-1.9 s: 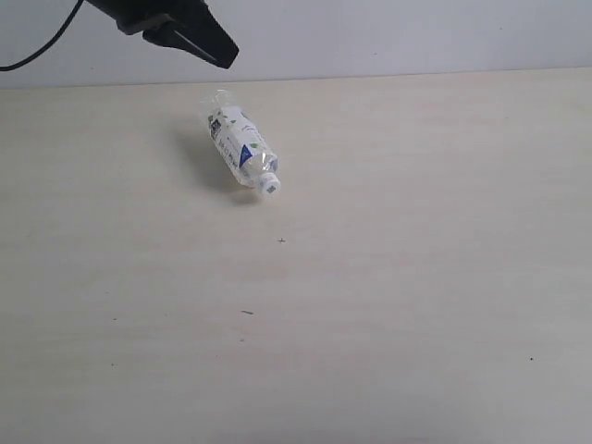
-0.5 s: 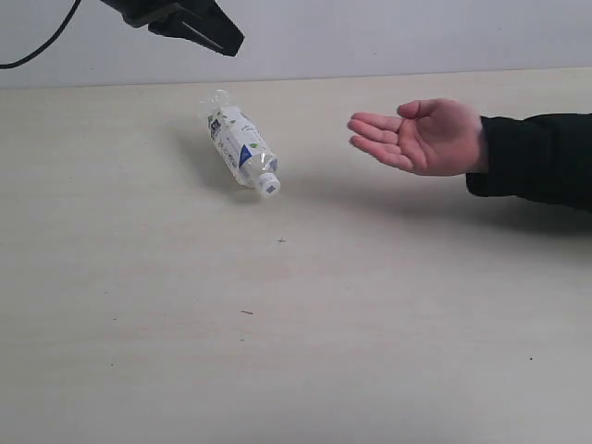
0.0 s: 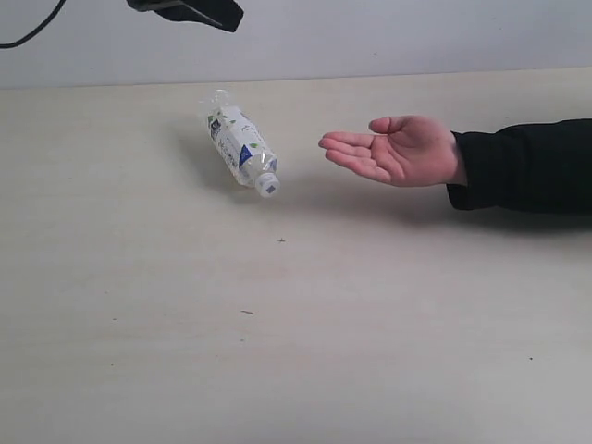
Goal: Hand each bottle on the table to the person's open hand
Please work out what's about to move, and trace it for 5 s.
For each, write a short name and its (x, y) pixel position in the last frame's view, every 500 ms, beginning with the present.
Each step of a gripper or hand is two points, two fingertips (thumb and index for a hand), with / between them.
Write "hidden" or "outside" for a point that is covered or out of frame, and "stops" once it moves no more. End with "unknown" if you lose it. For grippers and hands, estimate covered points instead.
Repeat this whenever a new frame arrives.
clear plastic bottle with white label: (240, 142) (240, 142) (240, 142) (240, 142) (240, 142) (240, 142) (248, 132) (258, 119) (273, 110) (307, 115) (347, 118)
person's hand: (371, 126)/(325, 136) (375, 133)/(327, 147) (376, 139)/(328, 153) (376, 139)/(329, 152) (377, 139)/(329, 152) (414, 133)/(367, 146) (419, 134)/(373, 148) (416, 136)/(370, 151) stops
robot's left gripper: (255, 24)/(255, 24) outside (200, 25)/(200, 25) (216, 67)/(216, 68) (280, 74)/(230, 121) (275, 83)/(219, 128) (287, 111)/(234, 152) (281, 112)/(247, 140) (279, 79)/(249, 120) (272, 86)/(263, 135) (339, 115)/(377, 157)

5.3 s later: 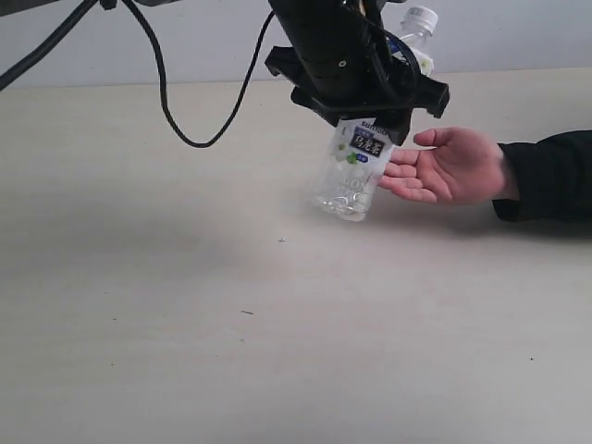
clear plastic bottle with white label: (376, 118) (465, 121) (462, 139) (454, 147) (458, 146) (455, 146) (452, 146) (445, 148) (443, 144) hidden hidden
person's hand: (415, 139)/(370, 155) (416, 143)/(372, 158) (416, 142)/(371, 158) (415, 141)/(370, 158) (415, 141)/(371, 158) (416, 141)/(371, 158) (417, 142)/(371, 158) (422, 138)/(375, 154) (439, 130)/(384, 143) (542, 45)/(521, 47) outside
robot's left gripper: (360, 123)/(419, 145) (465, 153)/(538, 140) (440, 151)/(496, 123) (447, 168)/(501, 140) (453, 166)/(507, 137) (446, 174)/(518, 138) (444, 179)/(523, 145) (443, 150)/(532, 124) (425, 133)/(512, 126) (462, 79)/(491, 82) (478, 95)/(478, 96)

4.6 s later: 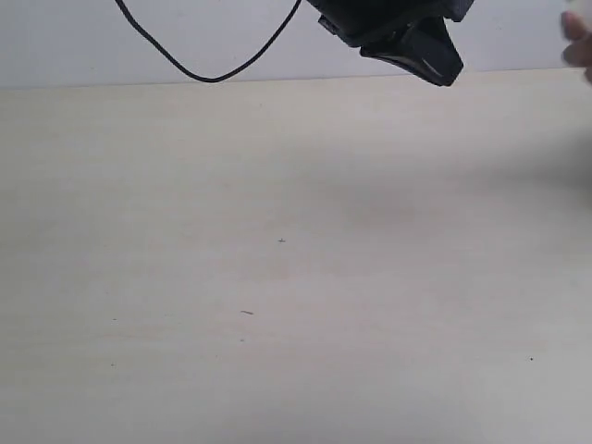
robot's left gripper: (473, 86)/(478, 87) (461, 89)/(462, 90) (316, 32)/(317, 33) outside outside outside outside outside outside outside outside

